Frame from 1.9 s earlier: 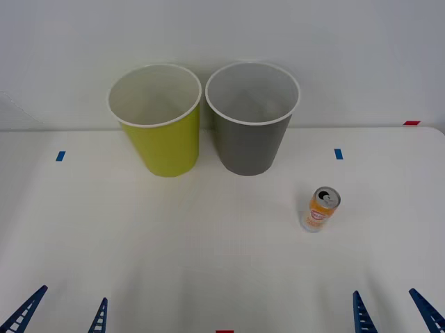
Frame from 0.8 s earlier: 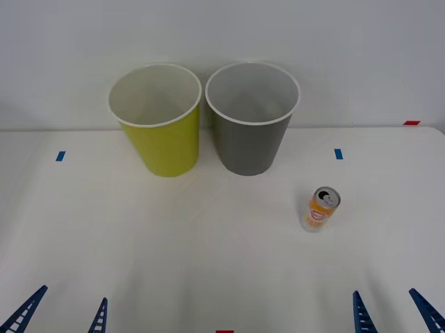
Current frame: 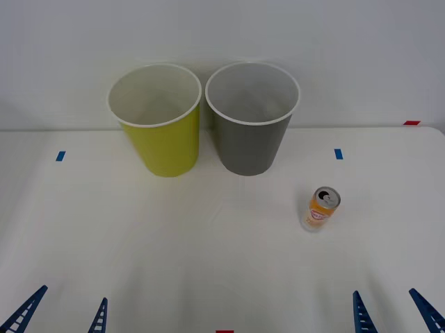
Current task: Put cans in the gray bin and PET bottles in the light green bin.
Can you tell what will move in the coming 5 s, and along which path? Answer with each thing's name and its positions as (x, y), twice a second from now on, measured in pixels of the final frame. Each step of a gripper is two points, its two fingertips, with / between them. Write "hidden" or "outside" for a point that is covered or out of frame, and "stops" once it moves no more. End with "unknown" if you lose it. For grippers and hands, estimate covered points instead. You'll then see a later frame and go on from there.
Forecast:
robot's right gripper: (359, 294)/(410, 291) (359, 294)/(411, 291) (348, 294)/(405, 291) (344, 291)/(400, 286) (330, 273)/(384, 265) (322, 254)/(373, 248) (315, 234)/(365, 229) (309, 224)/(357, 219) (303, 214)/(349, 209) (296, 207)/(341, 201) (294, 201)/(339, 195)

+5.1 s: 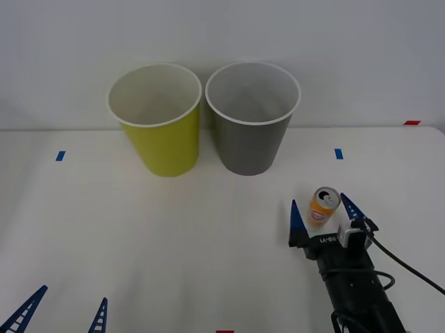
orange and white drink can: (321, 210) (321, 210) (323, 210) (327, 210) (316, 190) (304, 166) (293, 124) (279, 90) (268, 63) (251, 53) (256, 43)
robot's right gripper: (294, 200)/(339, 194) (296, 198)/(341, 192) (312, 196)/(330, 193) (320, 194)/(323, 194) (313, 180)/(316, 179) (295, 146)/(298, 145) (283, 102)/(287, 102) (273, 65)/(277, 65) (260, 41)/(263, 41) (242, 33)/(246, 33) (247, 22)/(250, 22)

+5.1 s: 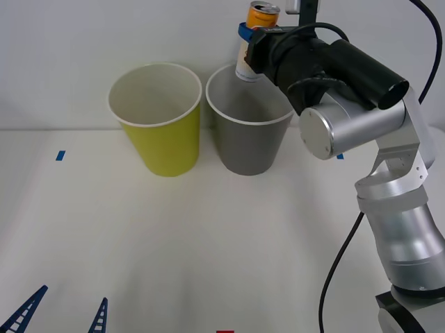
orange and white drink can: (257, 42) (265, 34) (255, 104) hidden hidden hidden hidden hidden hidden hidden hidden
robot's right gripper: (248, 21)/(251, 21) (256, 13)/(260, 13) (239, 15)/(271, 13) (250, 36)/(298, 30) (302, 85)/(351, 78) (324, 129)/(373, 126) (316, 144)/(360, 143) (322, 203)/(367, 199) (340, 242)/(389, 237) (351, 267)/(403, 264) (354, 270)/(407, 267)

